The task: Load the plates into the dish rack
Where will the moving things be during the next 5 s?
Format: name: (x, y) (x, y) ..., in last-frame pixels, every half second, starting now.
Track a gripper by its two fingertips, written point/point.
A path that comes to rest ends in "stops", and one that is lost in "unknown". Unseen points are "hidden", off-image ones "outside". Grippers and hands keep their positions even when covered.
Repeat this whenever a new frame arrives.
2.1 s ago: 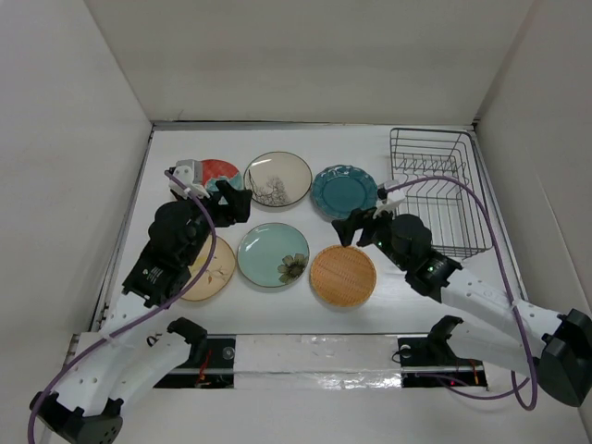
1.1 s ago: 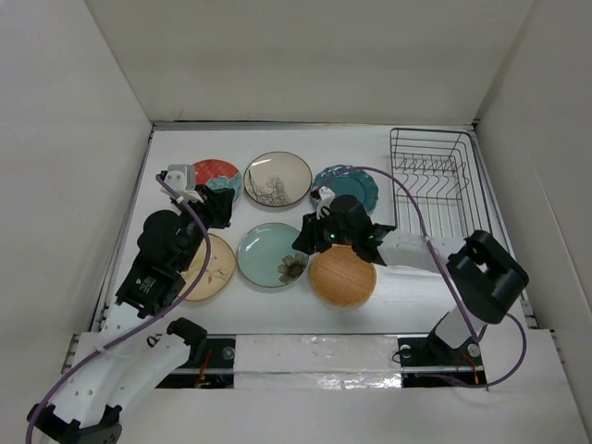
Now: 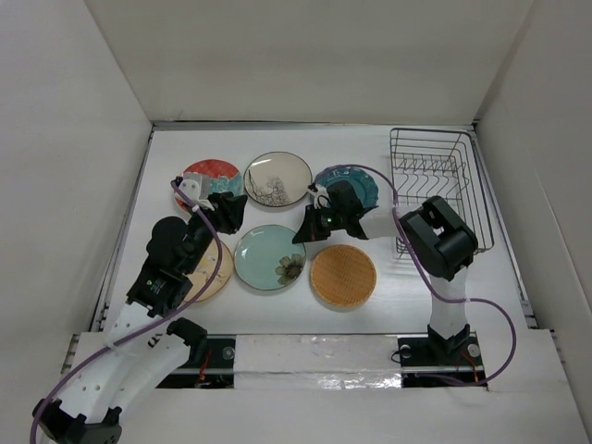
light green flower plate: (269, 257) (329, 222) (397, 180) (465, 139) (472, 143) (472, 150) (470, 156) (467, 160) (464, 165) stops
robot's left gripper: (233, 192)/(244, 194) (232, 192)/(244, 195) (231, 195)/(243, 198) (216, 204)/(228, 210) (209, 209)/(221, 216) (209, 209)/(222, 215) (209, 208)/(221, 215) (209, 208)/(222, 215) (209, 208)/(222, 215) (219, 208)/(222, 209) (226, 204)/(230, 206)
robot's right gripper: (295, 242)/(295, 242) (299, 234)/(299, 234) (368, 163)/(368, 163) (492, 149)/(492, 149) (529, 143)/(529, 143) (517, 144)/(517, 144) (498, 144)/(498, 144) (483, 156)/(483, 156) (473, 133)/(498, 138) (377, 112)/(377, 112) (300, 143)/(315, 143)

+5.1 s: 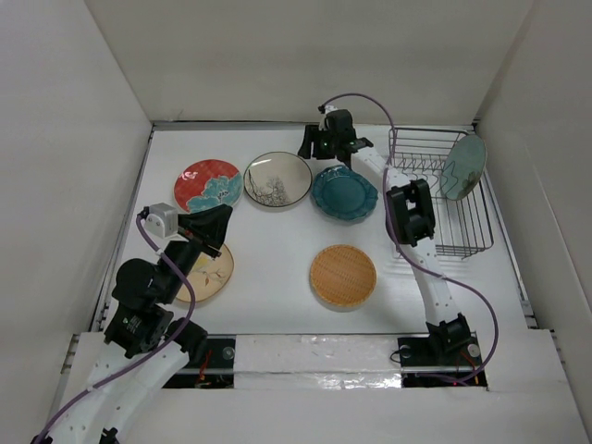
cream tree-pattern plate: (278, 179) (277, 179) (275, 181) (278, 174) (342, 141) (437, 129) (465, 146) (466, 149) (466, 152) (457, 165) (455, 165)
robot's right gripper: (298, 154)/(312, 153) (291, 168)/(302, 169) (298, 170)/(300, 170) (301, 164)/(301, 165) (331, 137)/(332, 137) (481, 112)/(481, 113) (493, 134)/(494, 134) (494, 128)/(494, 128) (493, 128)/(493, 128) (477, 145)/(479, 145) (465, 132)/(488, 139)

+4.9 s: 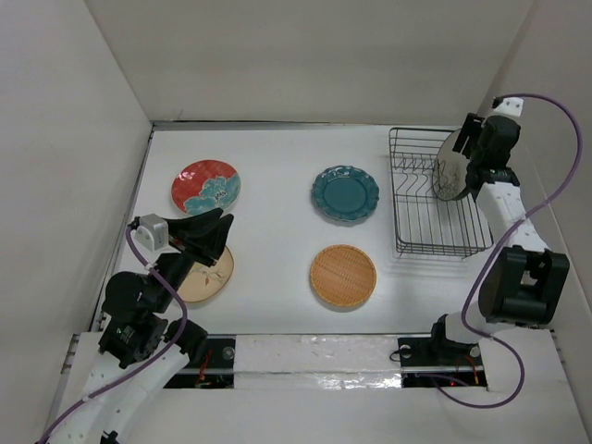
orange woven plate: (343, 275) (343, 275) (343, 275) (341, 275) (347, 253) (395, 176) (459, 141) hidden hidden (442, 167) (442, 167)
robot's left gripper: (223, 208)/(232, 213) (229, 209)/(231, 210) (228, 207)/(236, 210) (229, 206)/(236, 210) (229, 206)/(237, 210) (227, 207)/(236, 211) (228, 208)/(236, 212) (228, 208)/(236, 212) (229, 207)/(237, 211) (238, 206)/(242, 208) (270, 206)/(274, 207)
robot's right gripper: (467, 136)/(492, 143) (400, 185)/(400, 185) (375, 280)/(390, 289) (363, 280)/(369, 284) (366, 278)/(366, 278) (429, 164)/(429, 164) (475, 140)/(475, 140) (464, 142)/(464, 142) (452, 157)/(457, 157) (415, 135)/(415, 135) (362, 184)/(362, 184)

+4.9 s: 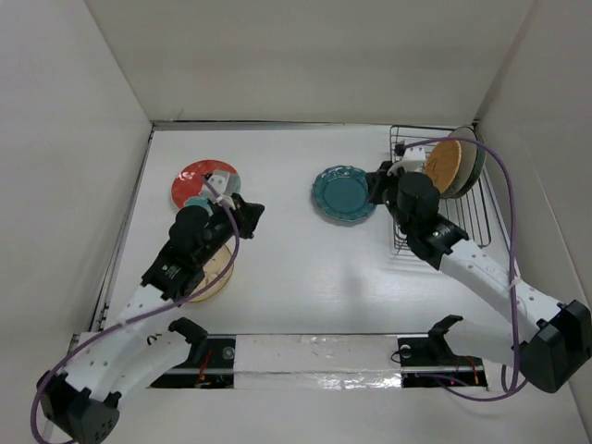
teal scalloped plate: (345, 192) (345, 192) (345, 192) (345, 192) (345, 195) (332, 207) (316, 207) (310, 203) (310, 203) (311, 204) (345, 185)
robot's left gripper: (262, 205)/(264, 206) (288, 206)/(302, 205) (308, 208)/(320, 202) (318, 202)/(326, 197) (323, 198)/(325, 196) (307, 209)/(308, 207) (292, 200)/(293, 199) (278, 194)/(279, 193) (278, 197)/(280, 196) (272, 186)/(278, 183) (240, 175)/(255, 172)
robot's right gripper: (368, 172)/(368, 172) (362, 191)/(371, 191) (361, 196)/(369, 195) (360, 196)/(368, 195) (358, 197)/(366, 196) (350, 199)/(352, 199) (340, 191)/(359, 191) (333, 189)/(355, 190) (331, 199)/(334, 198) (331, 197)/(332, 197) (353, 178)/(354, 178)

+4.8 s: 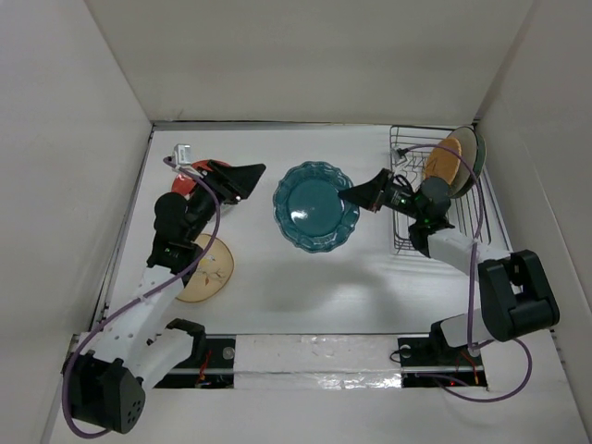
teal scalloped plate: (315, 206) (390, 153) (434, 139) (445, 146) (439, 159) (435, 164) stops
tan bird-pattern plate: (196, 268) (196, 268) (196, 268) (196, 268) (196, 268) (196, 268) (196, 268) (196, 268) (196, 268) (195, 270) (212, 270)
robot's left gripper: (251, 168)/(263, 165) (231, 179)/(235, 179) (222, 198)/(233, 201) (214, 199)/(227, 202) (214, 199)/(226, 202) (213, 199)/(226, 202) (216, 198)/(220, 199) (213, 197)/(218, 198) (214, 197)/(221, 198) (212, 197)/(219, 198) (207, 198)/(214, 199)
robot's right gripper: (340, 191)/(340, 191) (395, 139)/(397, 140) (473, 129)/(475, 129) (467, 135)/(469, 135) (454, 140)/(457, 140) (437, 149)/(452, 148) (400, 130)/(401, 130) (246, 235)/(255, 232) (220, 250)/(231, 249) (212, 255)/(219, 255) (232, 259)/(232, 259)

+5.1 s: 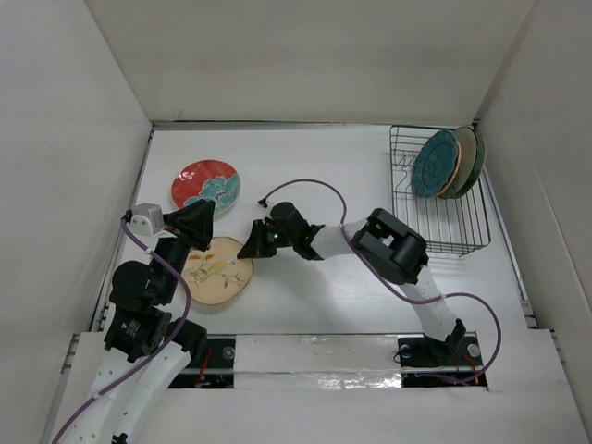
tan bird-pattern plate: (216, 270) (347, 170) (438, 139) (431, 147) (420, 159) stops
robot's left gripper: (206, 198)/(213, 199) (201, 201)/(209, 203) (193, 206)/(201, 209) (192, 207)/(201, 209) (193, 206)/(202, 208) (212, 200)/(216, 201) (230, 190)/(236, 190) (206, 198)/(217, 186) (183, 221)/(187, 208) (194, 216)/(196, 208) (197, 210)/(197, 207)
robot's right gripper: (238, 255)/(239, 255) (357, 129)/(357, 129) (462, 132)/(463, 132) (453, 135)/(454, 135) (433, 149)/(434, 149) (411, 148)/(439, 150) (376, 175)/(376, 175) (315, 217)/(327, 211) (311, 223)/(322, 217) stops

